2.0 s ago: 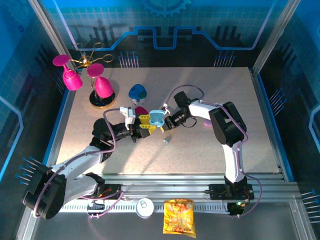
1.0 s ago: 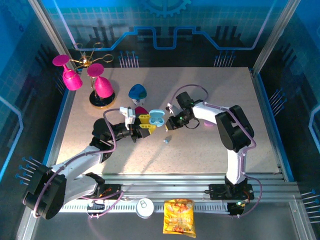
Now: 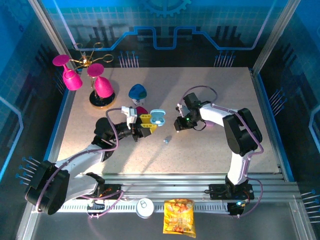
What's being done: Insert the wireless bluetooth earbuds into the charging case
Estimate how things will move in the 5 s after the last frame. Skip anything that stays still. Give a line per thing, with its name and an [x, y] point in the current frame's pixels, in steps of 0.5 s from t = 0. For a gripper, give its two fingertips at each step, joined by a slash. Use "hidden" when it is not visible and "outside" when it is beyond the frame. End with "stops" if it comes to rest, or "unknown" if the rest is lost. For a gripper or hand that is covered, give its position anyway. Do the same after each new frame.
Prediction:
robot's right gripper: [177, 129]/[180, 128] [176, 128]/[178, 128] [175, 130]/[177, 130] [175, 131]/[176, 131] [176, 131]/[177, 131] [191, 124]/[192, 124] [200, 125]/[201, 125] [199, 126]/[200, 126] [197, 122]/[199, 122] [183, 114]/[185, 113] [167, 114]/[169, 113]

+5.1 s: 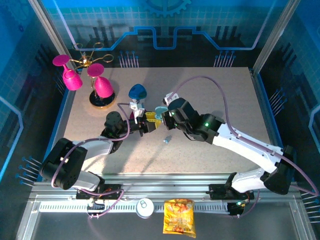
light blue charging case: [162, 115] [162, 115] [161, 115] [161, 114] [160, 113] [159, 112] [157, 112] [157, 113] [157, 114] stops
robot's right gripper: [165, 113]/[167, 113] [164, 114]/[165, 113] [164, 113]/[166, 113] [162, 115]/[166, 113] [162, 117]/[173, 111] [178, 119]/[188, 117] [170, 140]/[176, 140] [162, 138]/[167, 138] [160, 140]/[164, 139] [162, 150]/[167, 149] [161, 144]/[167, 141]

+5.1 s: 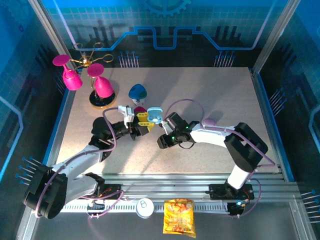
light blue charging case: [154, 116] [154, 116] [154, 116] [153, 116] [153, 116] [152, 115] [150, 112] [149, 109] stops
light blue earbud: [158, 118] [158, 119] [158, 119] [157, 119] [157, 119] [156, 116] [154, 113] [153, 110] hidden hidden hidden
robot's left gripper: [152, 117]/[154, 122] [152, 118]/[153, 123] [151, 118]/[153, 123] [150, 118]/[152, 123] [150, 118]/[152, 123] [150, 117]/[151, 122] [146, 113]/[149, 117] stops
robot's right gripper: [160, 144]/[166, 142] [162, 147]/[167, 145] [163, 146]/[169, 142] [160, 147]/[163, 145] [162, 148]/[164, 147] [164, 147]/[164, 146] [170, 125]/[170, 124] [158, 116]/[158, 116] [145, 111]/[146, 111] [143, 110]/[143, 110] [142, 111]/[144, 110]

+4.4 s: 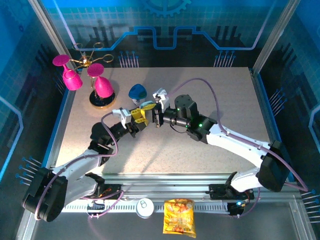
robot's right gripper: [143, 110]/[143, 110] [142, 111]/[144, 110] [143, 111]/[143, 110] [143, 112]/[145, 110] [143, 112]/[146, 110] [144, 112]/[148, 109] [150, 110]/[157, 104] [148, 104]/[155, 100] [155, 111]/[165, 106] [152, 112]/[158, 114] [149, 112]/[150, 113]

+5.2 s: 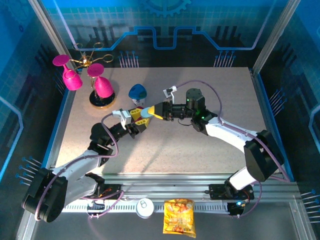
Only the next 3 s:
light blue charging case: [147, 113] [166, 110] [175, 117] [183, 125] [186, 128] stops
robot's left gripper: [145, 111]/[149, 118] [146, 113]/[155, 130] [156, 125]/[162, 143] [154, 121]/[162, 138] [119, 111]/[137, 119] [101, 118]/[119, 119] [106, 113]/[122, 113]
robot's right gripper: [149, 112]/[150, 113] [168, 109]/[170, 111] [182, 123]/[185, 124] [183, 122]/[195, 124] [203, 112]/[221, 111] [213, 113]/[230, 113] [209, 112]/[226, 110]

